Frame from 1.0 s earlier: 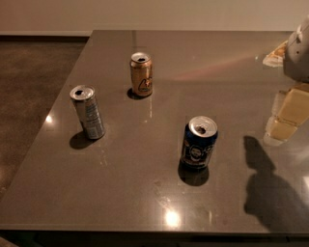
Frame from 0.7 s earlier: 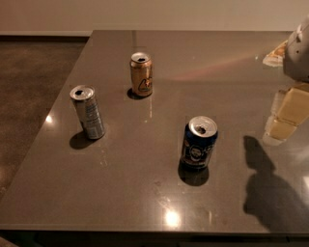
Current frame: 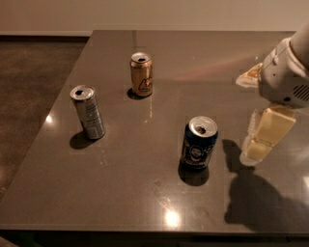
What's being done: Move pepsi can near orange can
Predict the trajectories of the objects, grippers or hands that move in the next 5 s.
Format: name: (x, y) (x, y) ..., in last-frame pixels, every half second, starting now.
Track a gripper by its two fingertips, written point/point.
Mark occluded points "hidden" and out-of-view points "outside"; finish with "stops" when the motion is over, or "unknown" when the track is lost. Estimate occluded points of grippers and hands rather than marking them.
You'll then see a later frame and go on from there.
blue Pepsi can: (199, 143) (199, 143) (199, 143) (198, 142) (197, 139) (194, 132) (189, 117) (179, 101) (168, 90) (162, 85) (162, 84)
robot gripper: (246, 162)/(238, 82) (225, 168)/(222, 91) (210, 169)/(212, 95) (201, 165)/(206, 99) (194, 153)/(200, 107) (188, 140)/(194, 107) (181, 123)/(191, 91) (170, 105)/(182, 75) (157, 95)/(167, 68) (150, 87)/(162, 63) (150, 86)/(162, 64)

